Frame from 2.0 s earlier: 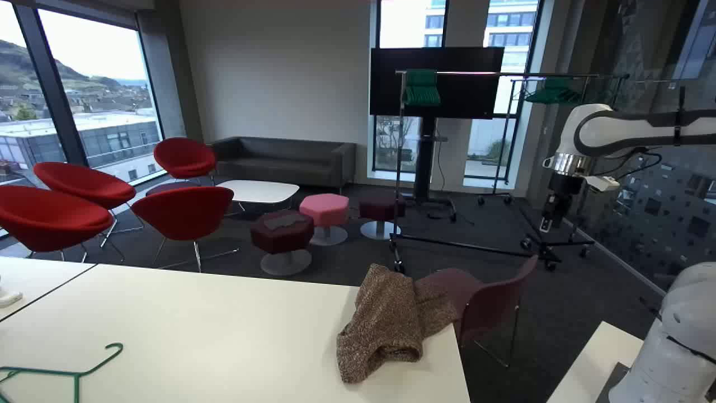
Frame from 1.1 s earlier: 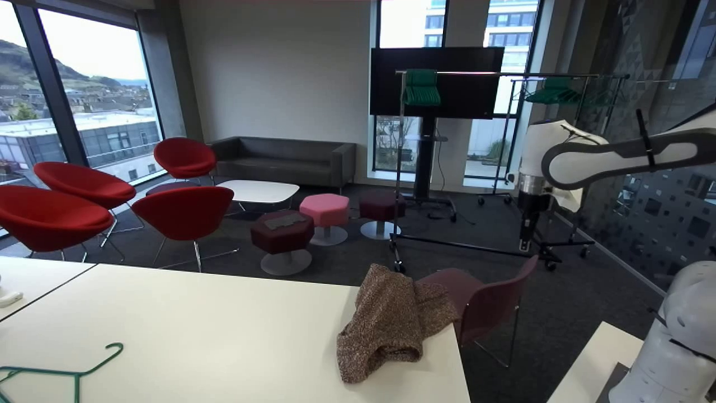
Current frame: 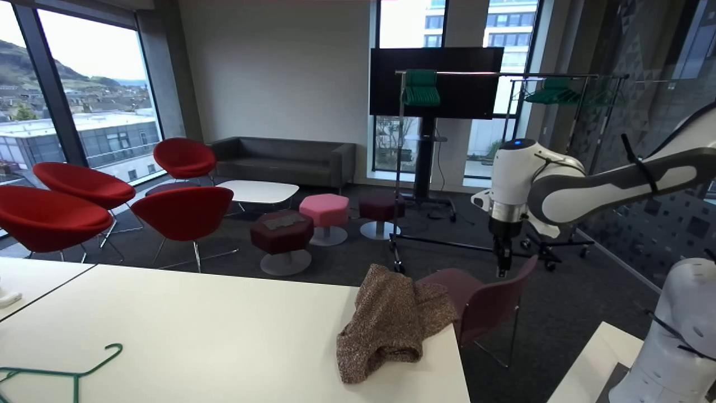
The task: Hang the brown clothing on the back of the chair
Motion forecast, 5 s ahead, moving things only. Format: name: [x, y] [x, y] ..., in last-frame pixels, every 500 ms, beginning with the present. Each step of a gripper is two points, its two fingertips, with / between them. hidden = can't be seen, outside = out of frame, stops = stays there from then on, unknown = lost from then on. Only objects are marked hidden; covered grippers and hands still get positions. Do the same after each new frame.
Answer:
gripper: [496, 253]/[499, 274] [453, 295]/[466, 325] [439, 303]/[454, 333] [439, 303]/[454, 333] [437, 286]/[447, 317] [410, 293]/[419, 326] [386, 309]/[397, 342] [380, 309]/[390, 342] [380, 312]/[390, 344] [379, 321]/[389, 354] [380, 336]/[391, 368]

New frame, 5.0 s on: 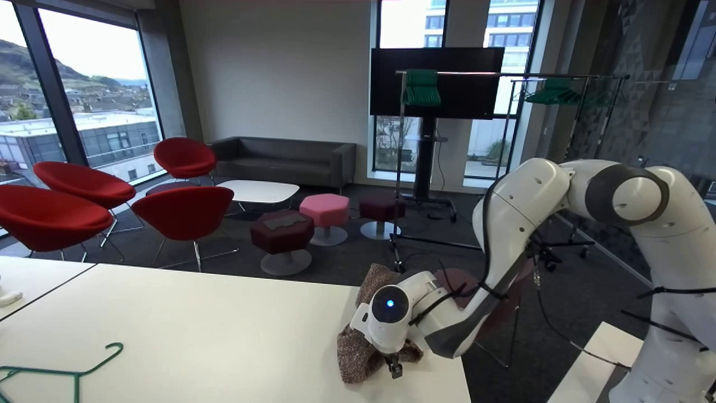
brown knitted sweater: [392, 320] [392, 320] [392, 320] [392, 320] [391, 320] [390, 319] [391, 320] [396, 317] [401, 315] [408, 313] [421, 313]
gripper: [380, 336]/[391, 368] [375, 333]/[386, 365] [373, 325]/[384, 357] [365, 320]/[376, 351] [362, 323]/[370, 346] [364, 332]/[366, 336] [362, 349]/[362, 351] [377, 340]/[378, 341] [397, 313]/[397, 315] [416, 289]/[416, 291] [442, 281]/[443, 282]

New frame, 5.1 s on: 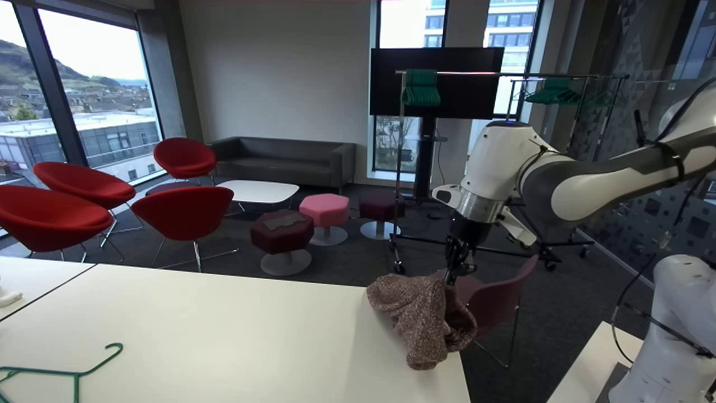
brown knitted sweater: [424, 313] [424, 321] [430, 313] [437, 305] [452, 291] [469, 275] [473, 257] [469, 247] stops
gripper: [446, 282]/[446, 283] [453, 293]/[454, 294] [453, 293]/[454, 294] [463, 262]/[464, 263] [494, 197]/[494, 198] [488, 173]/[488, 174] [476, 167]/[476, 168] [471, 167]/[470, 168] [474, 162]/[473, 162] stops

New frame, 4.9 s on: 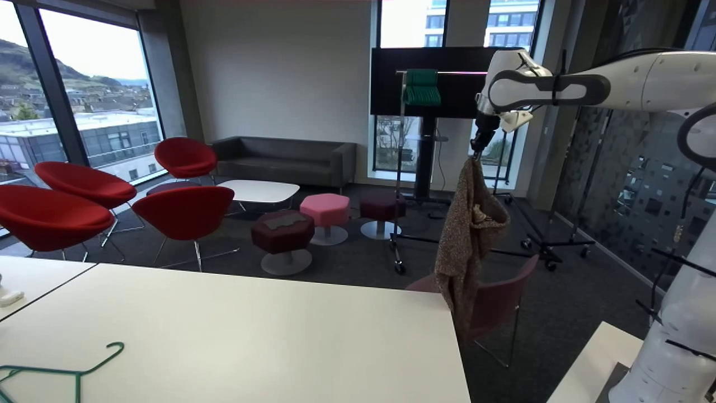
brown knitted sweater: [468, 243] [467, 245] [473, 251] [479, 257] [484, 264] [486, 274] [498, 267] [510, 266] [512, 285] [510, 292] [494, 302]
gripper: [476, 159]/[476, 159] [487, 160]/[486, 161] [496, 153]/[496, 154] [510, 156]/[509, 157] [498, 195]/[497, 196] [514, 220]/[514, 220] [542, 206]/[542, 207] [559, 210]/[558, 210] [561, 249]/[560, 249] [566, 262]/[563, 262] [567, 258]/[557, 260]

